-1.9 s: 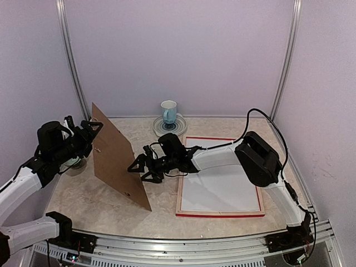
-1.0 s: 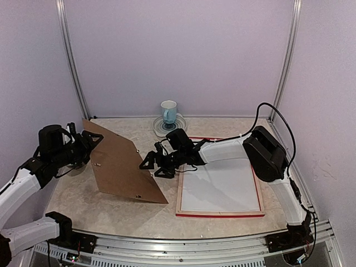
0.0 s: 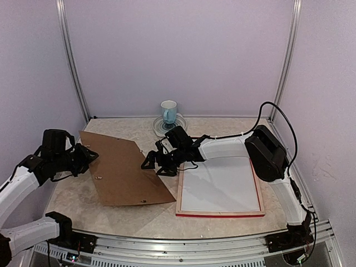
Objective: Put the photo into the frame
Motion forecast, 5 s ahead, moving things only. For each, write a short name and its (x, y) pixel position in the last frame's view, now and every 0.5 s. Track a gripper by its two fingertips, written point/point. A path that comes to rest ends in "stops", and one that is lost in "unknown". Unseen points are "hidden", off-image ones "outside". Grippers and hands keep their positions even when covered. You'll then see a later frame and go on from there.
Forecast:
brown backing board: (123, 169) (123, 167) (121, 164) (122, 159) (129, 146) (134, 145) (142, 152) (148, 153) (152, 155) (162, 157) (173, 165)
robot's left gripper: (94, 160)/(97, 155) (95, 156)/(95, 155) (94, 150)/(94, 149) (94, 143)/(94, 142) (96, 130)/(96, 130) (100, 131)/(100, 130) (110, 137)/(110, 137) (116, 139)/(116, 138) (120, 142)/(120, 142) (129, 144)/(129, 143) (140, 153)/(141, 151)
robot's right gripper: (143, 167)/(159, 173) (143, 167)/(159, 173) (149, 163)/(164, 170) (156, 152)/(171, 160) (157, 153)/(169, 161) (159, 147)/(166, 157) (164, 149)/(170, 160) (173, 146)/(179, 158) (177, 150)/(183, 161) (188, 147)/(195, 159) (197, 152)/(206, 163)

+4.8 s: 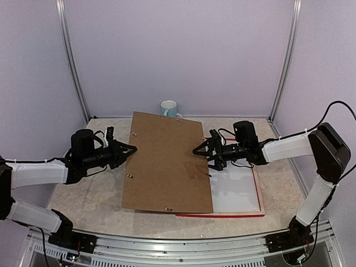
brown backing board: (169, 162) (179, 168) (187, 173) (190, 176) (190, 179) stops
robot's left gripper: (135, 150)/(136, 148) (148, 162)/(149, 160) (158, 167)/(159, 164) (160, 172)/(163, 168) stops
robot's right gripper: (194, 151)/(202, 163) (203, 156)/(213, 168) (211, 159)/(222, 170) (216, 159)/(227, 170) (219, 159)/(230, 170) (219, 148)/(232, 159) (215, 145)/(229, 155) (211, 146)/(225, 156) (207, 145)/(221, 154) (206, 145)/(220, 153) (205, 146)/(220, 155)

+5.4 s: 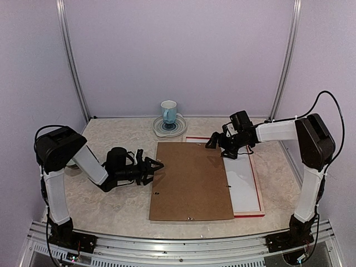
robot's right gripper: (206, 147)/(221, 155) (205, 147)/(220, 156) (207, 142)/(222, 151) (207, 146)/(223, 154) (207, 146)/(223, 154) (207, 149)/(222, 156) (206, 148)/(222, 155) (210, 149)/(226, 156) (212, 166)/(231, 168) (208, 176)/(228, 175) (206, 181)/(227, 180)

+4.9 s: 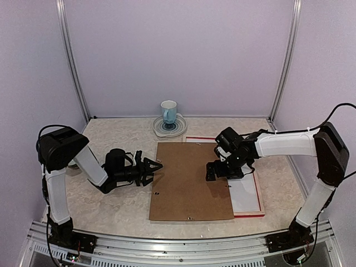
robot's left gripper: (158, 175)/(162, 166) (158, 175)/(162, 166) (158, 175)/(162, 166) (158, 175)/(162, 166) (158, 175)/(162, 166) (158, 175)/(162, 166) (164, 172)/(170, 164) (167, 171)/(174, 164) (167, 172)/(175, 165) (161, 171)/(169, 164) (161, 171)/(169, 165)
robot's right gripper: (207, 179)/(227, 178) (206, 183)/(227, 182) (207, 187)/(229, 185) (207, 189)/(228, 186) (203, 190)/(225, 187) (210, 173)/(232, 172) (219, 168)/(238, 172) (220, 168)/(237, 174) stops

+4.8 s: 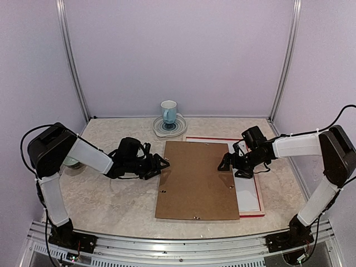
brown backing board: (197, 179) (197, 179) (197, 179) (197, 179) (197, 179) (197, 179) (196, 179) (199, 177) (204, 176) (209, 174) (213, 173)
robot's left gripper: (160, 171)/(169, 165) (161, 167)/(170, 161) (158, 167)/(168, 161) (158, 169)/(168, 164) (161, 165)/(172, 160) (160, 170)/(170, 165) (163, 169)/(173, 164) (165, 168)/(176, 164) (171, 166)/(182, 162) (175, 166)/(187, 162) (179, 166)/(191, 162)
robot's right gripper: (219, 169)/(235, 175) (220, 169)/(237, 175) (219, 169)/(236, 175) (220, 168)/(237, 175) (216, 164)/(233, 170) (215, 165)/(232, 171) (214, 166)/(231, 172) (215, 164)/(233, 170) (221, 162)/(239, 168) (225, 160)/(242, 166) (229, 158)/(246, 164)

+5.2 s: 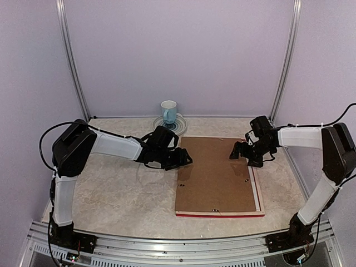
brown backing board: (214, 173) (215, 172) (216, 171) (218, 171) (219, 170) (221, 170) (221, 171) (220, 172) stops
robot's left gripper: (180, 165)/(192, 162) (182, 165)/(193, 161) (182, 166)/(193, 163) (182, 164)/(194, 160) (188, 155)/(200, 152) (188, 162)/(200, 159) (187, 163)/(199, 160) (187, 164)/(199, 161) (187, 163)/(199, 160) (185, 164)/(198, 162) (184, 157)/(198, 155)
robot's right gripper: (230, 157)/(247, 164) (231, 155)/(248, 162) (232, 152)/(249, 159) (233, 153)/(250, 160) (237, 154)/(254, 162) (238, 154)/(255, 162) (237, 154)/(254, 162) (237, 158)/(254, 166) stops

